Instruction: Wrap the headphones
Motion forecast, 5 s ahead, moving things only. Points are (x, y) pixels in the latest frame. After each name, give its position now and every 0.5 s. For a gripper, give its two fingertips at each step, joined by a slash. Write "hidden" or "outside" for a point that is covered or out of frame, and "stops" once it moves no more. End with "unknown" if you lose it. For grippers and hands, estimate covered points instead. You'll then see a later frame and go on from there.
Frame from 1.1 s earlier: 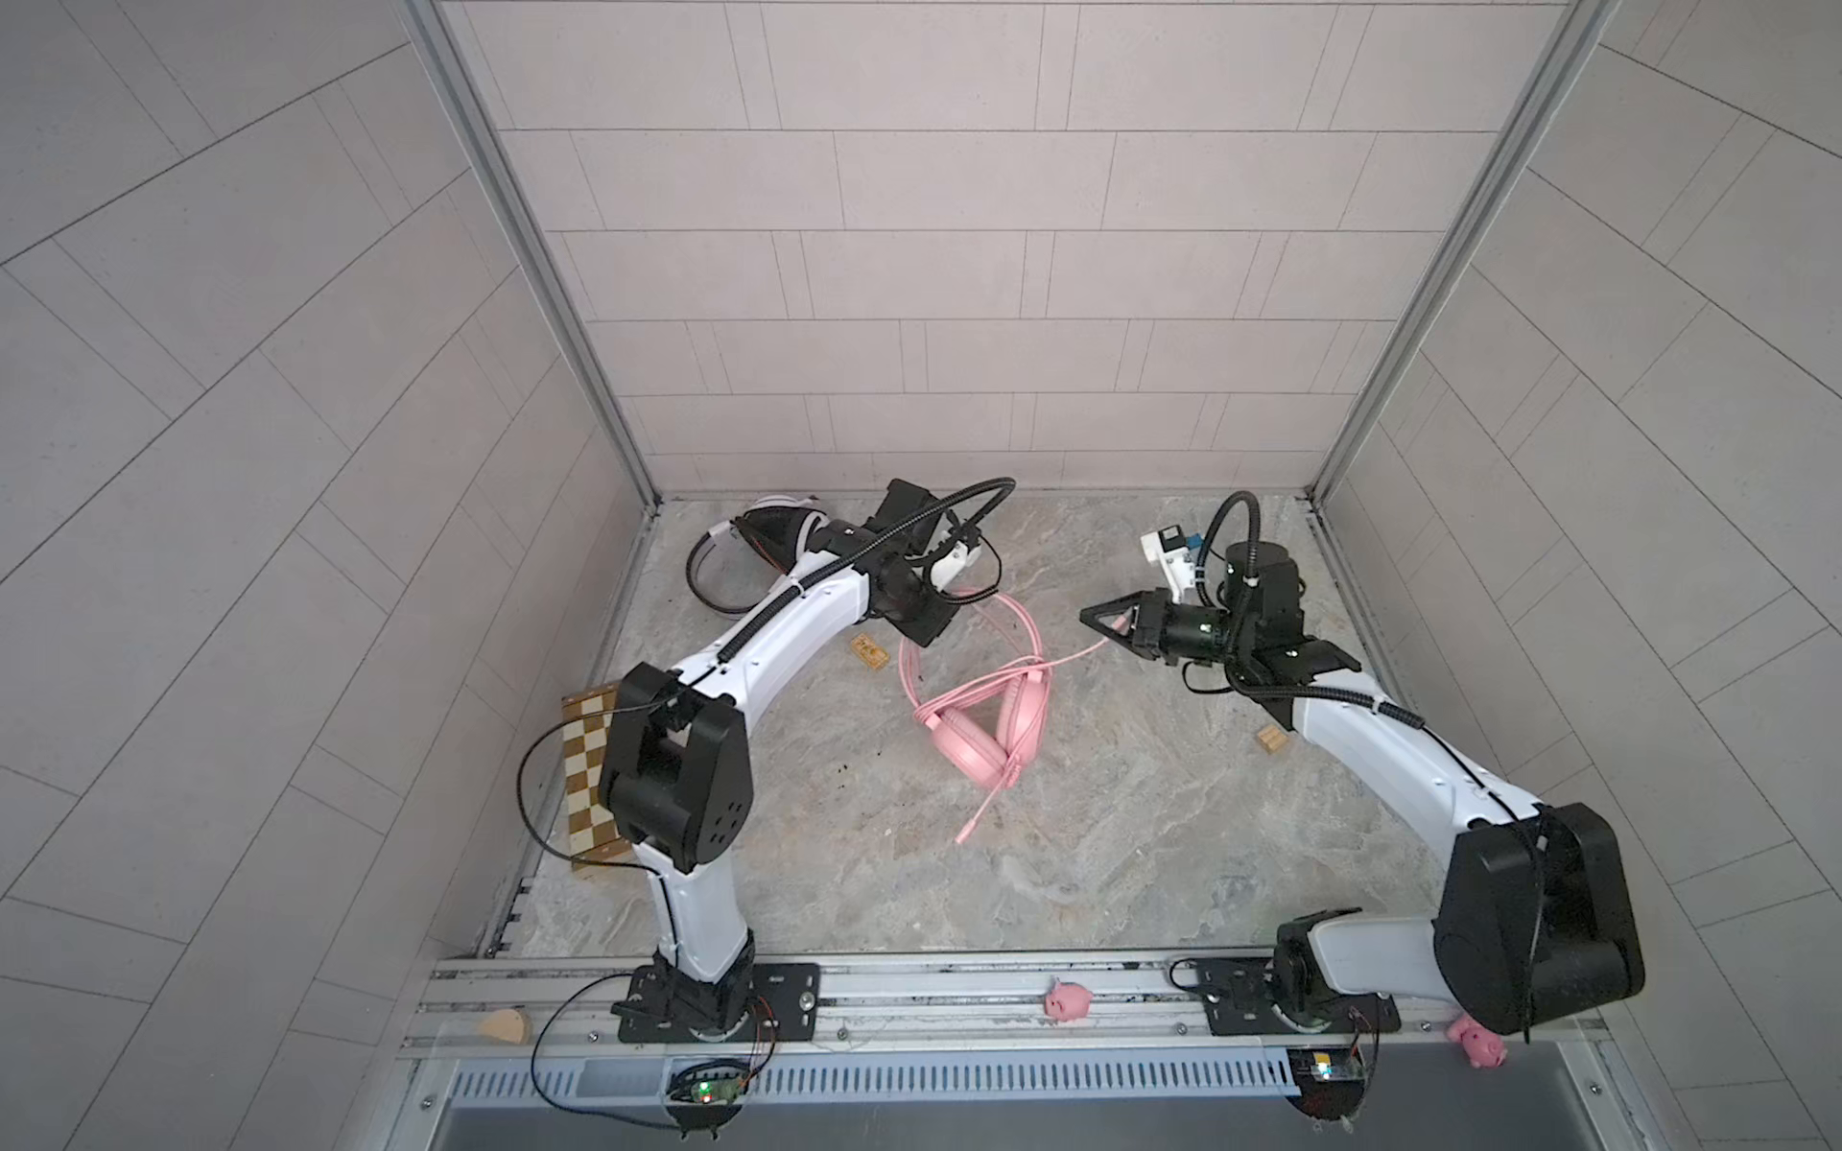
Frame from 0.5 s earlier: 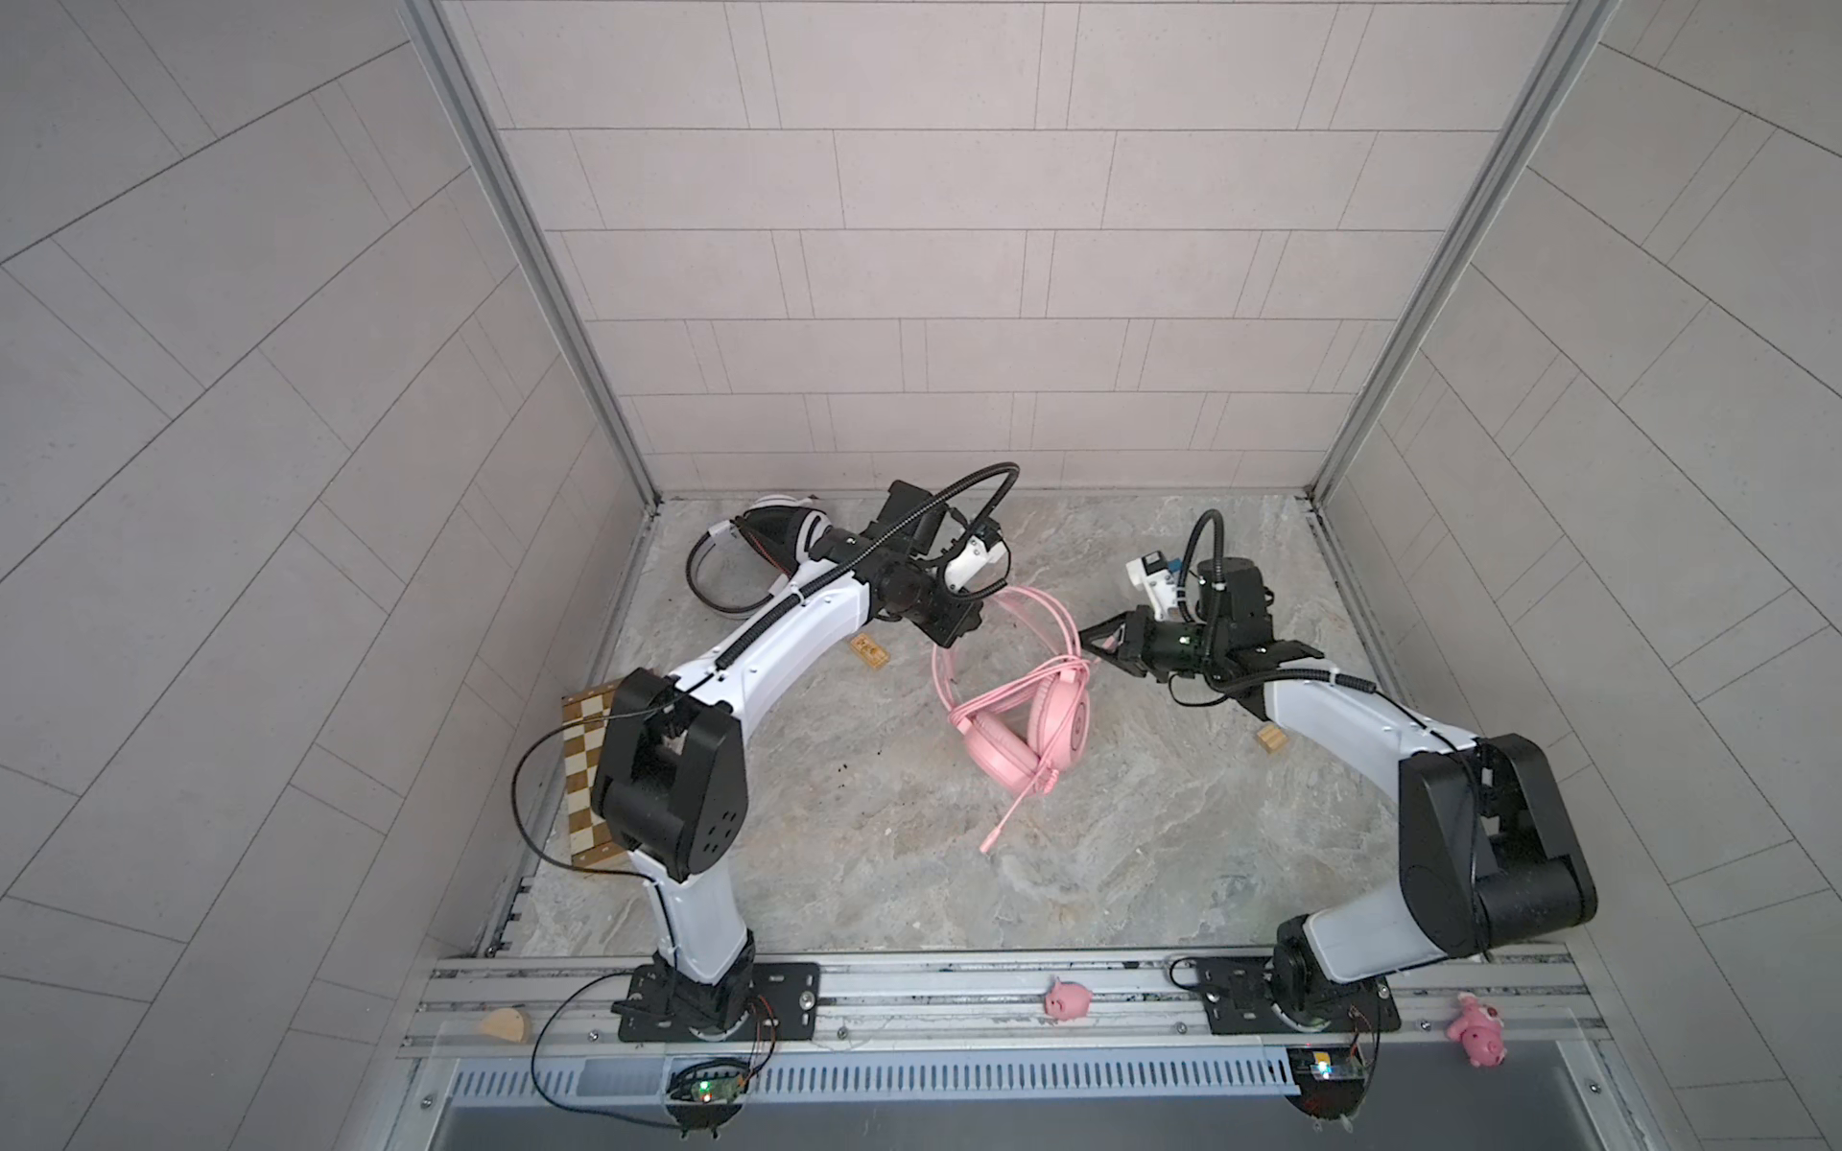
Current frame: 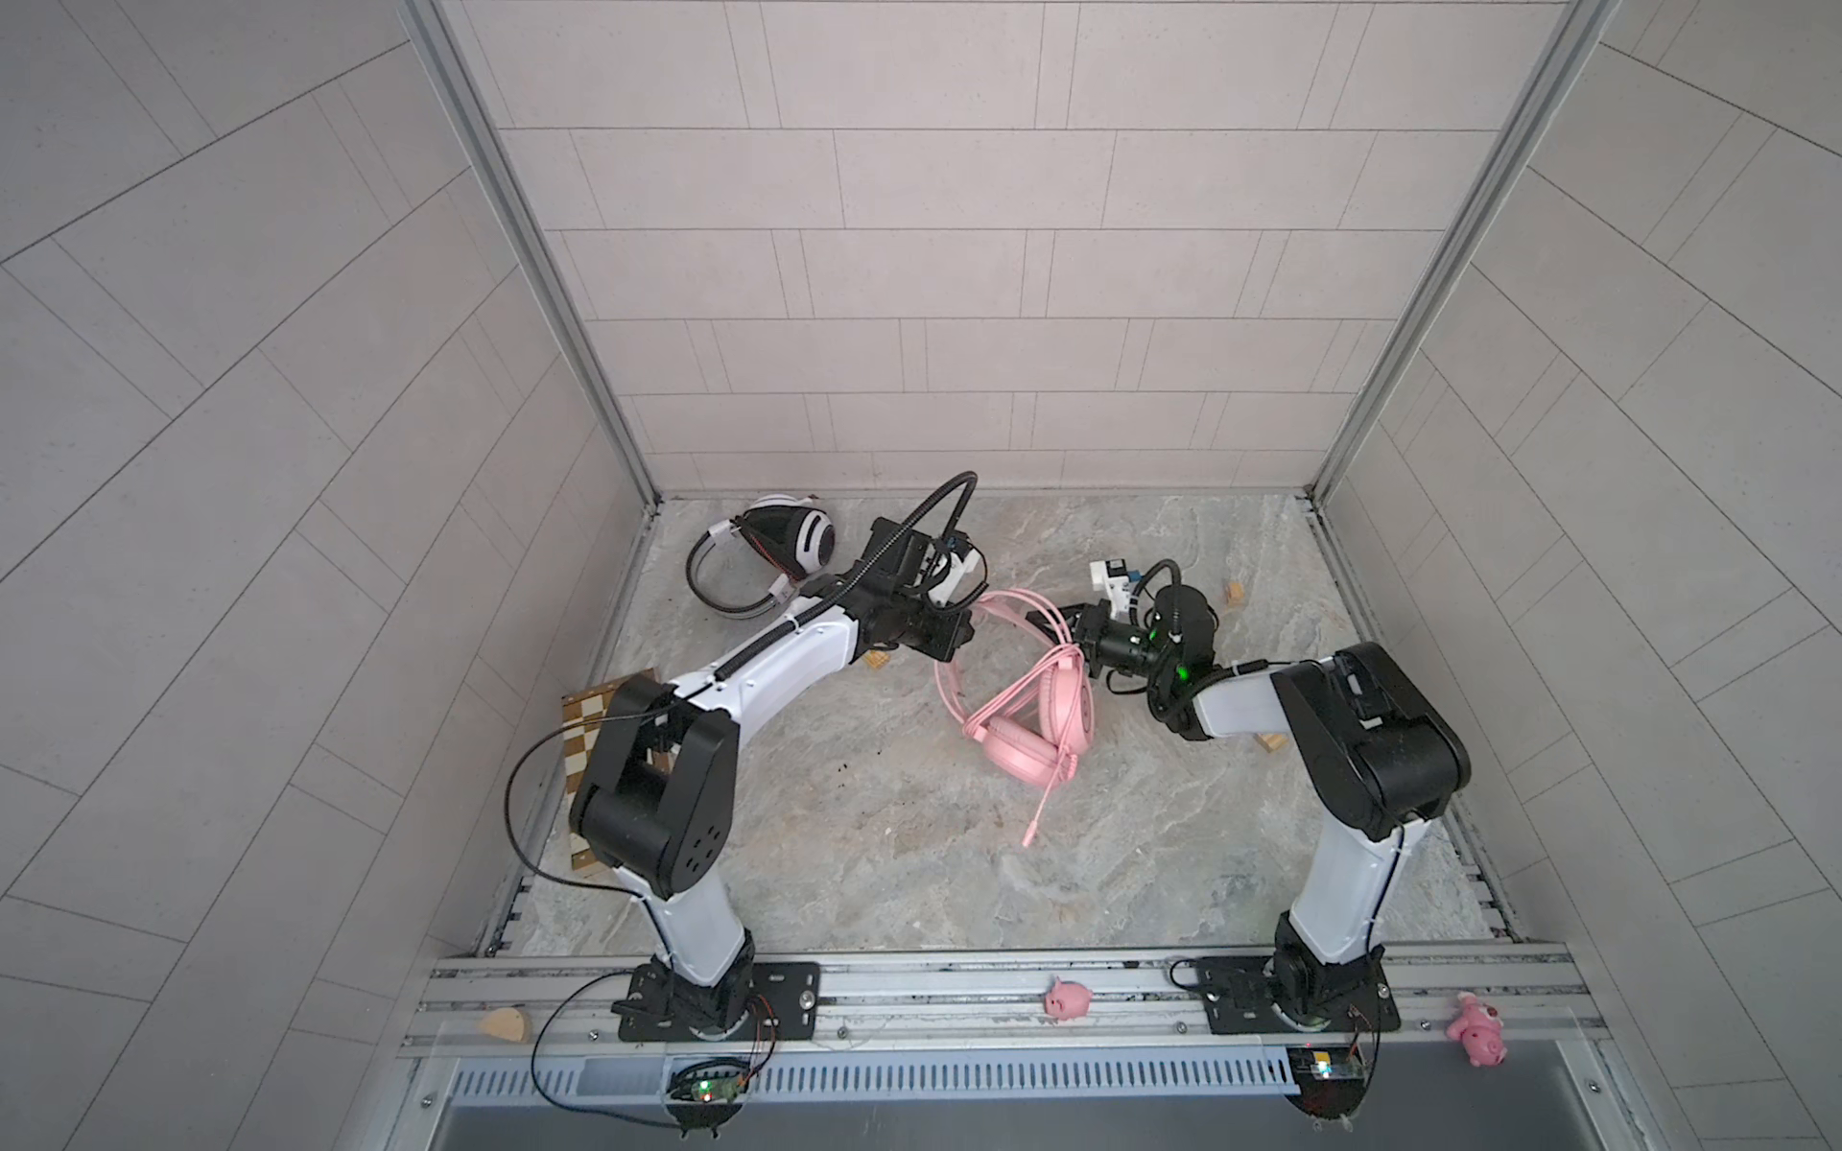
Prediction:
pink headphones: (1022, 696) (1036, 691) (1029, 684) (1008, 662) (1002, 634) (1007, 613) (1015, 595) stops
left gripper: (961, 650)/(947, 659) (970, 653)/(958, 662) (963, 650)/(949, 656) (945, 634)/(933, 641) (939, 613)/(925, 622) (943, 598)/(929, 609) (956, 590)/(942, 599) (958, 592)/(944, 601) (919, 587)/(919, 602) (757, 647)/(841, 630) (698, 656)/(807, 635)
right gripper: (1030, 613)/(1033, 619) (1033, 627)/(1036, 633) (1049, 632)/(1052, 643) (1082, 639)/(1089, 658) (1107, 645)/(1116, 661) (1118, 678)/(1124, 687) (1122, 687)/(1127, 696) (1132, 683)/(1138, 694) (1167, 667)/(1182, 684) (1222, 682)/(1284, 695) (1227, 672)/(1307, 684)

